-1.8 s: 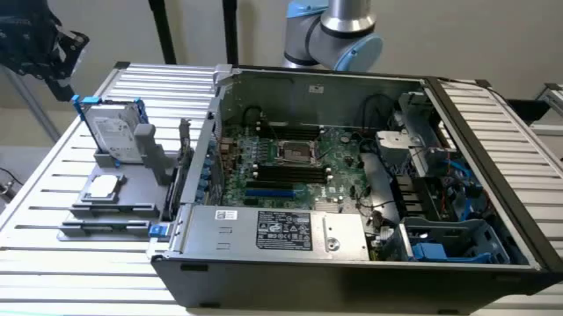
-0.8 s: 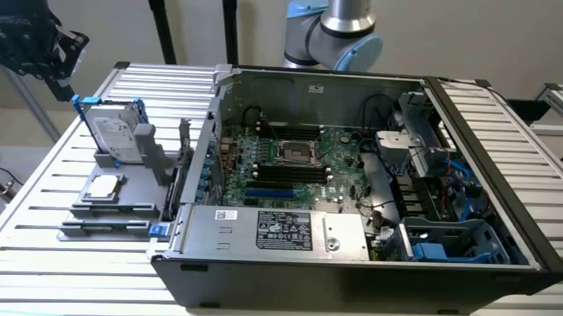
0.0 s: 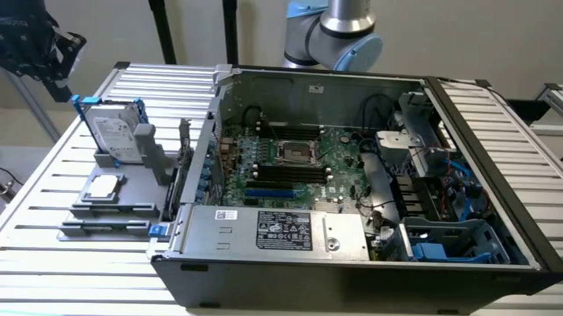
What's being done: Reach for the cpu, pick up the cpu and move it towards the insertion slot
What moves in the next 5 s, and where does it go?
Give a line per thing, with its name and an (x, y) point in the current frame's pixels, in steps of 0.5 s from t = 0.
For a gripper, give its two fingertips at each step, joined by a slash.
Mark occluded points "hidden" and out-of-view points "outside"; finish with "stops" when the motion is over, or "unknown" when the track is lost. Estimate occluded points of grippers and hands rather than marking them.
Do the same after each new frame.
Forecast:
gripper: (65, 100)/(65, 100) (60, 103)/(60, 103) (60, 107)/(59, 107) (60, 108)/(60, 108) (64, 109)/(57, 108) (73, 109)/(49, 109) (79, 111)/(44, 110) (83, 115)/(45, 114) (86, 119)/(48, 119) (88, 124)/(51, 123) (91, 128)/(53, 128)

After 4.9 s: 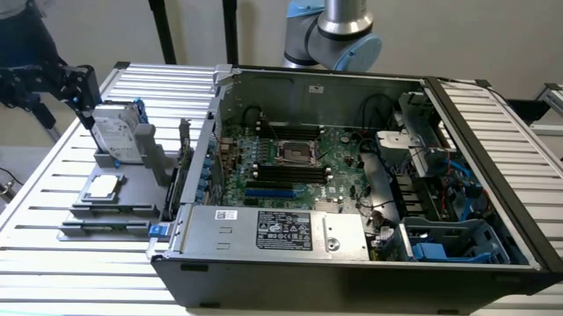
gripper: (90, 127)/(53, 127) (92, 132)/(55, 132) (94, 137)/(57, 137) (95, 142)/(59, 142) (97, 146)/(62, 147) (98, 151)/(63, 152) (100, 155)/(65, 156) (101, 159)/(67, 159) (103, 162)/(70, 163) (105, 166)/(72, 166) (106, 168)/(73, 169)

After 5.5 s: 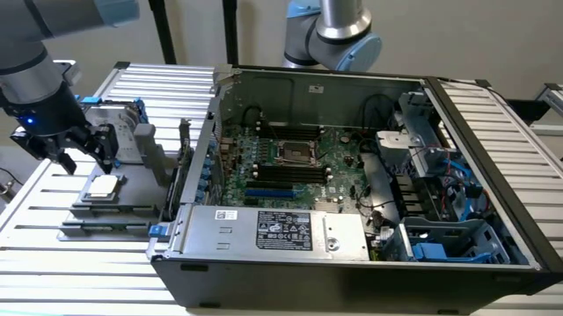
gripper: (108, 171)/(75, 172) (111, 173)/(75, 174) (113, 177)/(77, 177) (114, 180)/(79, 179) (115, 181)/(81, 181) (116, 183)/(82, 182) stops

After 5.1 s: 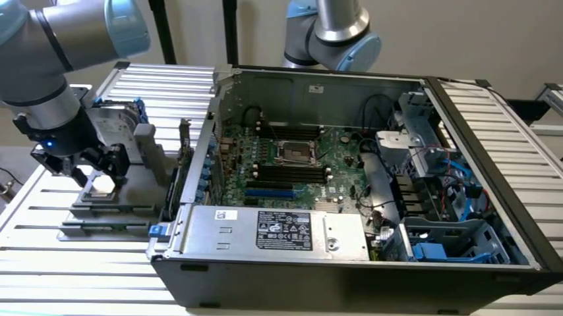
silver square CPU: (103, 186) (103, 186) (103, 186) (103, 186) (103, 186) (103, 186) (102, 185) (100, 182) (96, 175) (96, 167) (98, 158)
gripper: (119, 185)/(86, 184) (120, 185)/(86, 185) (120, 186)/(87, 185) (120, 186)/(87, 185) (118, 186)/(90, 186) (116, 187)/(92, 187) (116, 187)/(92, 186) (114, 184)/(90, 184) (110, 178)/(86, 178) (107, 170)/(81, 170) (108, 162)/(81, 162)

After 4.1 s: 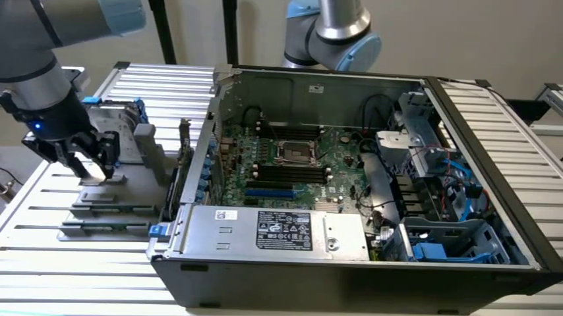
silver square CPU: (95, 174) (97, 165) (98, 157) (100, 148) (101, 140) (113, 133) (124, 126) (136, 119) (150, 115) (165, 113) (180, 111)
gripper: (110, 176)/(85, 176) (107, 169)/(81, 168) (108, 160)/(81, 160) (112, 152)/(85, 151) (119, 143)/(90, 142) (128, 133)/(98, 132) (140, 126)/(110, 125) (153, 121)/(123, 120) (168, 118)/(137, 117) (183, 115)/(152, 114) (199, 113)/(167, 112)

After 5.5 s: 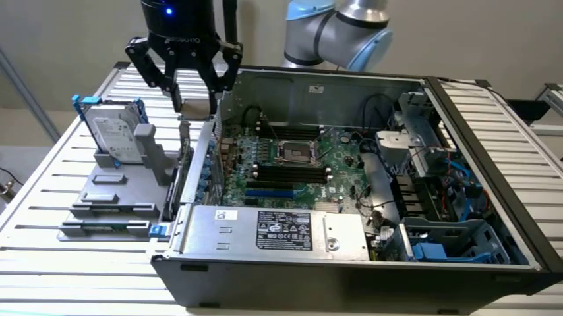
silver square CPU: (195, 110) (211, 109) (227, 109) (242, 108) (255, 107) (266, 104) (273, 101) (281, 97) (287, 93) (292, 90) (296, 88)
gripper: (214, 112)/(183, 111) (230, 112)/(199, 111) (246, 113)/(215, 111) (261, 112)/(231, 111) (274, 111)/(244, 109) (284, 108)/(254, 106) (292, 105)/(263, 103) (298, 101)/(270, 99) (304, 96)/(276, 95) (309, 92)/(282, 91) (314, 89)/(288, 88)

